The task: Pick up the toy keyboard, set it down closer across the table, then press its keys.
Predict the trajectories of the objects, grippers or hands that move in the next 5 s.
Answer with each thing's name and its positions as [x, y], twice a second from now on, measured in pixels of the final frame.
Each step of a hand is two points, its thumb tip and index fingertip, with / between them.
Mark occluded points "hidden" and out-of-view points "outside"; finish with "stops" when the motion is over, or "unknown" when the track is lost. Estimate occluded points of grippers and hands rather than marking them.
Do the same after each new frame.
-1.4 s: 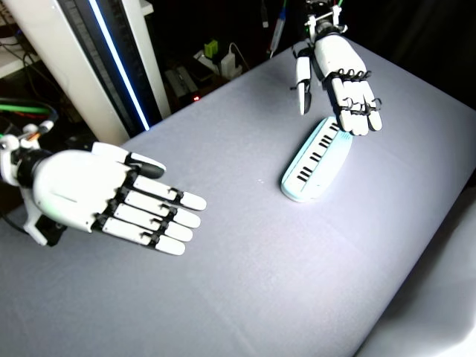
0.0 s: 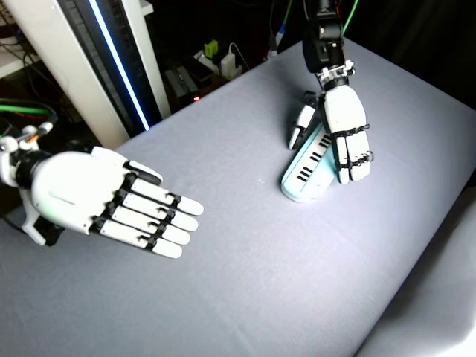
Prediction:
light blue toy keyboard: [318, 158] [301, 163] [284, 169] [268, 177] [253, 198] [239, 219] stops
left robot hand: [161, 181]/[202, 210] [162, 176]/[203, 205] [162, 171]/[203, 200] [163, 165]/[203, 194] [162, 157]/[203, 184] [161, 150]/[204, 174] [180, 164]/[226, 189] [191, 181]/[234, 208] [193, 176]/[239, 197] [187, 181]/[220, 215] [181, 170]/[226, 196]
right robot hand: [292, 148]/[344, 183] [280, 151]/[324, 186] [268, 154]/[304, 189] [255, 158]/[285, 194] [237, 162]/[265, 207] [219, 167]/[246, 220] [301, 130]/[349, 151] [307, 116]/[362, 126] [303, 112]/[359, 123] [306, 114]/[361, 123] [309, 111]/[366, 115]

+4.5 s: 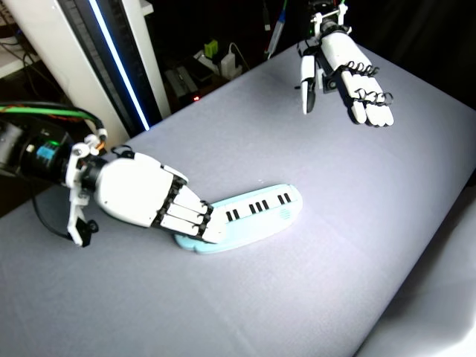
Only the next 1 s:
left robot hand: [187, 181]/[220, 215] [181, 170]/[226, 196] [158, 139]/[197, 157]
right robot hand: [306, 114]/[361, 123] [309, 111]/[366, 115] [309, 69]/[382, 63]

